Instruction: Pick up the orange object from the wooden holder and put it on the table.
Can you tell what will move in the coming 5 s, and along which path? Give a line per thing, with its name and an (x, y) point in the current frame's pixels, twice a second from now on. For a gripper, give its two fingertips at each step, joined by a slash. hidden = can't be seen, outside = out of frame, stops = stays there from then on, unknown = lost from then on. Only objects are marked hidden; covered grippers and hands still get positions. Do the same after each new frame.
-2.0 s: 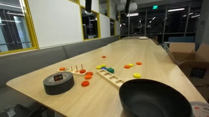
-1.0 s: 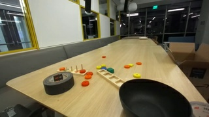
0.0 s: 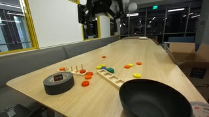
gripper: (115, 32)/(92, 36) (100, 53)/(83, 53) (88, 65)/(75, 64) (91, 67)/(80, 65) (93, 66)/(83, 65) (93, 67)/(84, 66) (87, 68)/(81, 66) (80, 73)/(78, 70) (80, 73)/(80, 69) (81, 73)/(81, 69) (81, 74)/(81, 69)

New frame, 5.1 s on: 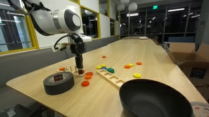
red-orange ring: (82, 72) (82, 72) (81, 72) (82, 68) (83, 61) (84, 56) (83, 60) (81, 60) (76, 57) (73, 63) (73, 66)
wooden peg holder: (72, 72) (72, 72) (72, 72) (73, 71) (74, 68) (74, 66) (71, 71) stops
orange ring: (62, 69) (62, 69) (62, 69) (62, 69) (62, 68) (61, 69) (57, 73) stops
gripper: (81, 74)/(81, 69) (81, 74)/(82, 70) (82, 74)/(82, 71) (84, 70)/(83, 68) (86, 62)/(85, 60) (86, 56)/(85, 55) (85, 62)/(83, 61) (85, 60)/(82, 60) (79, 57)/(76, 57) (76, 64)/(73, 63) (76, 66)/(73, 65)

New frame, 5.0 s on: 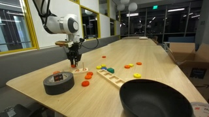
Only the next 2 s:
gripper: (76, 66)/(73, 65) (79, 65)/(72, 64) (85, 50)/(75, 50) (97, 33)/(84, 36) (109, 32)/(93, 33)

